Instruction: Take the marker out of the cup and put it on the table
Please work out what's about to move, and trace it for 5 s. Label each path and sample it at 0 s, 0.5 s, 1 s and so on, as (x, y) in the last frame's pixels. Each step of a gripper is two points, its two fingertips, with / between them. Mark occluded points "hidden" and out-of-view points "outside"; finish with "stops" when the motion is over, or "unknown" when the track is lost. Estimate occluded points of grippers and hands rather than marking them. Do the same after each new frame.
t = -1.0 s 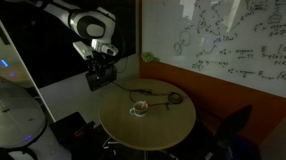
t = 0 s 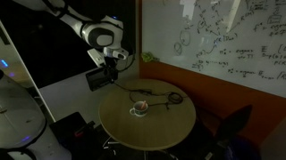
orange marker: (143, 107) (143, 107) (143, 107) (143, 107) (143, 107) (143, 107) (143, 107) (143, 106) (145, 102) (144, 112) (147, 120)
gripper: (113, 83)/(107, 75) (131, 91)/(124, 86) (139, 94)/(131, 90) (140, 100)/(131, 95) (141, 107)/(135, 104) (143, 109)/(138, 106) (144, 109)/(142, 108) (145, 107)/(143, 106) (147, 101)/(146, 100) (148, 112)/(147, 111) (148, 123)/(147, 122)

